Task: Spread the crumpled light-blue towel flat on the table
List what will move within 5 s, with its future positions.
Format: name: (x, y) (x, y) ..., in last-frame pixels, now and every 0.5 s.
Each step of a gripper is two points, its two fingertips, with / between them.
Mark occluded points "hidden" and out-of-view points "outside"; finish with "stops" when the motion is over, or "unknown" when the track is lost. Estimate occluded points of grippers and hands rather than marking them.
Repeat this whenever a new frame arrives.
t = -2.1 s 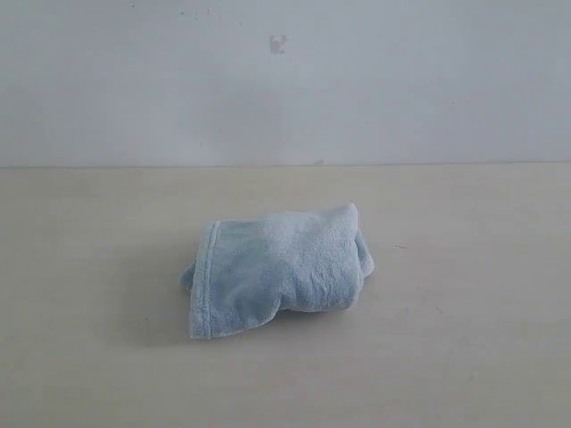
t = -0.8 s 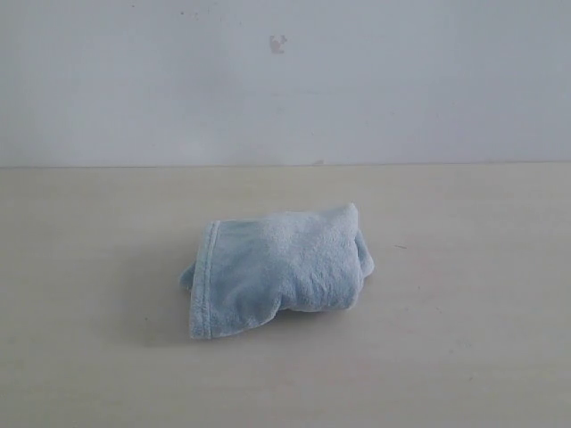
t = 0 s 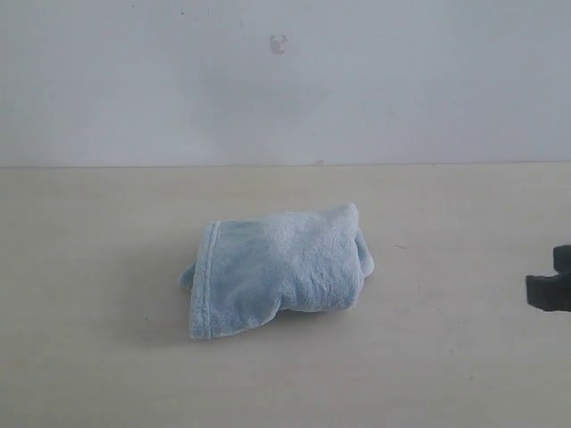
light-blue towel: (276, 269) (276, 269) (276, 270) (276, 270) (276, 271) (289, 297) (294, 307) stops
robot's right gripper: (557, 255)/(557, 255) (383, 291)/(394, 288) (328, 271)/(348, 270) (326, 289)/(346, 288) (270, 226)/(271, 226) (321, 237)/(322, 237) (319, 269)/(347, 265) (347, 175)/(381, 166) (386, 308)/(388, 307) (336, 334)/(341, 330) (337, 308)/(343, 304)

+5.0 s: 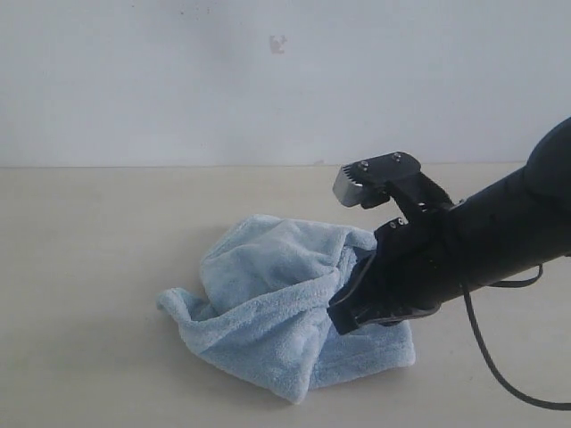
light-blue towel: (294, 307) (294, 307) (294, 307) (294, 307) (294, 307) (294, 307) (197, 287) (182, 296) (185, 300) stops
robot's left gripper: outside (39, 172)/(43, 174) (209, 284)/(211, 288) (115, 246)/(117, 249) (203, 294)/(208, 325) (219, 315)/(223, 336) (66, 172)/(69, 175) (34, 215)/(86, 246) (42, 211)/(101, 243) (26, 194)/(89, 222) (53, 232)/(88, 245)
robot's right gripper: (337, 308)/(343, 304) (338, 304)/(344, 300) (357, 286)/(362, 282) (363, 283)/(368, 279) (364, 283)/(370, 280) (362, 274)/(369, 272) (379, 296)/(385, 292) (349, 336)/(359, 328) (308, 398)/(333, 361) (324, 391)/(351, 356) (313, 385)/(342, 356)

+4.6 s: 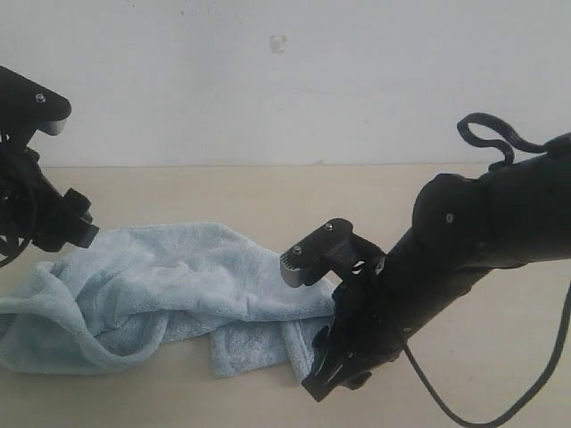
light-blue towel: (182, 303) (182, 303) (182, 303) (168, 300) (152, 297) (150, 301) (130, 317) (123, 323) (133, 318) (179, 320) (228, 332)
robot's left gripper: (19, 203)/(80, 230) (88, 255)/(129, 269) (127, 307)/(162, 331) (120, 354)/(133, 371) (22, 229)/(26, 231) (27, 240)/(30, 243) (14, 282)/(19, 284) (18, 277)/(22, 279) outside/(3, 199) (100, 223)/(104, 225) (108, 258)/(141, 306)
robot's right gripper: (318, 379)/(346, 347) (315, 379)/(340, 357) (305, 309)/(305, 308) (310, 313)/(310, 313) (311, 317)/(311, 317) (309, 345)/(318, 338) (297, 316)/(322, 295) (282, 383)/(308, 350) (350, 278)/(355, 275) (484, 247)/(489, 244) (491, 230)/(496, 229)

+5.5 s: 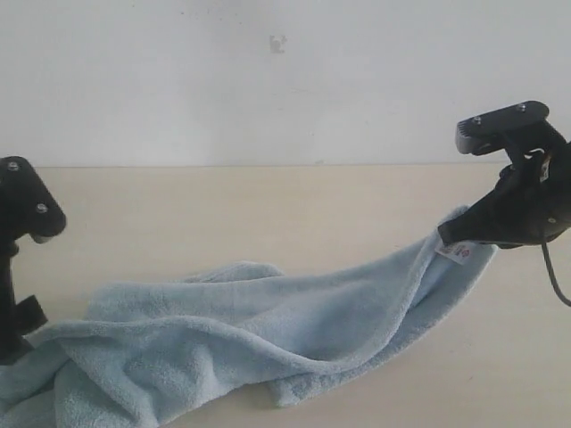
light-blue towel: (241, 335) (241, 333) (241, 333) (241, 333) (242, 333) (245, 332) (246, 332) (247, 333) (247, 333) (252, 271) (249, 276)
robot's left gripper: (0, 267)/(41, 326) outside outside outside outside outside outside outside (6, 334)/(21, 375) outside outside
robot's right gripper: (479, 234)/(484, 232) (469, 223)/(475, 222) (468, 225)/(473, 224) (467, 228)/(472, 227) (463, 228)/(469, 228) (461, 223)/(467, 222) (464, 231)/(469, 230) (462, 226)/(468, 226) (461, 227)/(466, 227) (465, 211)/(470, 211) (503, 142)/(510, 140)

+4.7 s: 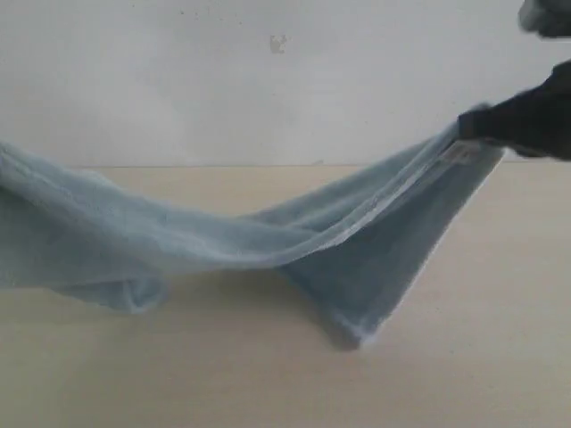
light-blue towel: (254, 236) (245, 303) (256, 339) (290, 339) (293, 347) stops
robot's right gripper: (494, 127)/(501, 127) (492, 226)/(497, 225) (500, 305)/(532, 296) (499, 298)/(532, 293) (463, 299)/(494, 297) (453, 271)/(483, 271) (421, 259)/(447, 262) (449, 232)/(474, 239) (445, 230)/(469, 236) stops

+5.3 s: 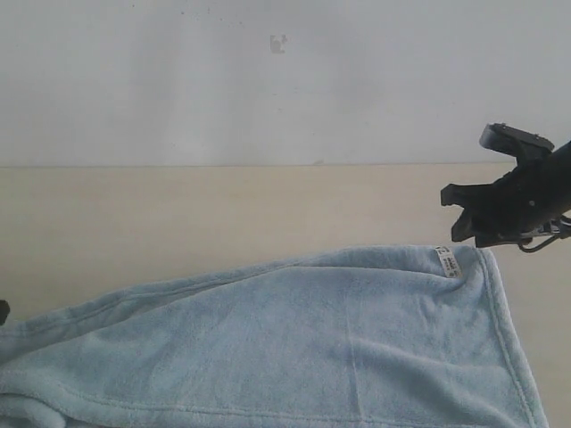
light-blue towel: (294, 350) (287, 343) (280, 341) (273, 339) (266, 337) (268, 335) (268, 335) (268, 335) (303, 335) (338, 335) (332, 354)
robot's right gripper: (450, 235)/(475, 242) (471, 257)/(495, 267) (456, 208)/(456, 208) (532, 329)/(532, 329) (550, 364)/(550, 364) (523, 324)/(565, 330) (516, 288)/(557, 295) (520, 313)/(535, 315) (543, 210)/(545, 211) outside outside

